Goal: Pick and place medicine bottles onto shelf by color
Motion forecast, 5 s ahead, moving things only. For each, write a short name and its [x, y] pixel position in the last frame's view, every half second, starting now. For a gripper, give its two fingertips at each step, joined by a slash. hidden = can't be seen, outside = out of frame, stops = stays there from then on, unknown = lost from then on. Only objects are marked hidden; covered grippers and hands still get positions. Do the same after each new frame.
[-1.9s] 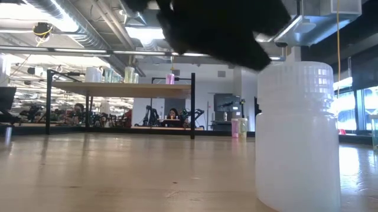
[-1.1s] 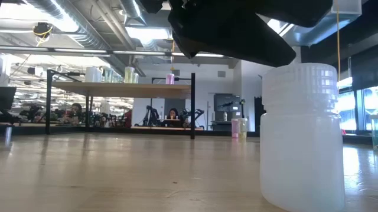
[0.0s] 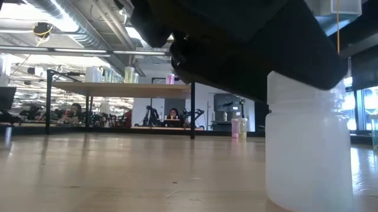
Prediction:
white plastic bottle: [308, 137] [308, 137] [299, 130] [283, 118] [245, 70] [201, 10] hidden [93, 10] [89, 24] [85, 39] [78, 54]
robot's left gripper: [295, 104]/[336, 82] [304, 95]/[348, 71] [307, 108]/[350, 92] [311, 106]/[339, 96] [253, 43]/[261, 20] outside outside [101, 8]/[109, 3] [101, 31]/[110, 29] [85, 36]/[93, 34] [75, 51]/[84, 51]

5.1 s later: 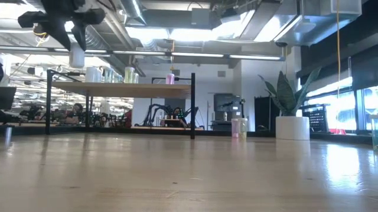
white plastic bottle: [77, 57] [78, 58] [76, 64] [75, 71] [78, 72] stops
robot's left gripper: [75, 51]/[84, 51] [74, 54]/[83, 54] [74, 61]/[84, 61] [74, 67]/[83, 67] [77, 68]/[86, 68] stops

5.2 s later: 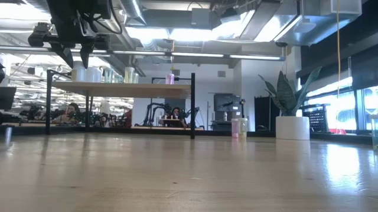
robot's left gripper: [76, 69]/[86, 69] [77, 68]/[86, 69] [75, 68]/[89, 68] [76, 55]/[91, 54] [97, 29]/[106, 25] [104, 6]/outside [96, 1]/outside outside outside [109, 8]/outside [110, 7]/outside
robot's right gripper: outside outside outside outside outside outside outside outside outside/[310, 2] [348, 18]/[356, 29] [366, 60]/outside

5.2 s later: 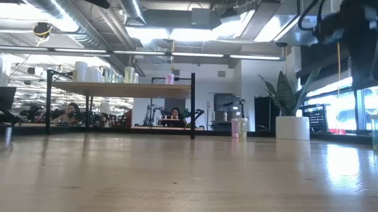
teal pill bottle with white cap: [377, 132] [377, 132] [377, 132] [377, 132] [377, 132] [377, 132] [377, 132] [363, 123] [303, 98] [238, 92] [213, 106]
robot's right gripper: [367, 78]/outside [377, 109]/outside [376, 111]/outside [376, 116]/outside outside [373, 124]/outside [377, 123]/outside [366, 116]/[372, 116] [307, 79]/[310, 83] [229, 73]/[229, 78] [213, 100]/[212, 100]

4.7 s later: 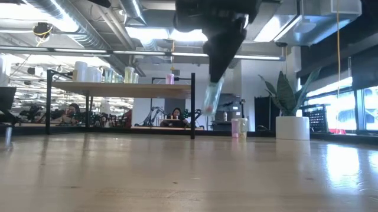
teal pill bottle with white cap: [213, 96] [213, 112] [214, 121] [215, 121] [214, 121] [213, 123] [211, 128] stops
robot's left gripper: [111, 6]/outside [111, 6]/outside [111, 6]/outside [111, 6]/outside [111, 6]/outside [111, 6]/outside [111, 6]/outside [111, 6]/outside [113, 5]/outside [132, 23]/[139, 11] [159, 46]/[165, 35]
robot's right gripper: [214, 81]/[212, 85] [213, 102]/[211, 101] [214, 110]/[213, 109] [215, 110]/[214, 109] [214, 110]/[213, 109] [211, 110]/[210, 108] [212, 110]/[212, 109] [206, 97]/[207, 97] [205, 31]/[205, 35] outside outside

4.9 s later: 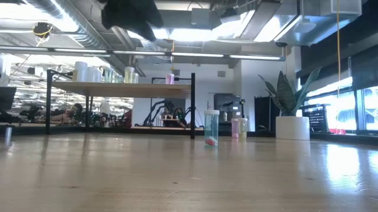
teal pill bottle with white cap: [211, 128] [211, 128] [211, 128] [211, 128] [209, 133] [204, 142] stops
robot's left gripper: [156, 39]/[162, 27] [184, 63]/[186, 53] [204, 84]/[207, 78] [216, 102]/[220, 99] [216, 111]/[219, 111] [217, 113]/[220, 114] [205, 101]/[220, 86] [172, 117]/[192, 106] [178, 114]/[198, 102] [184, 115]/[208, 98] [189, 119]/[224, 103]

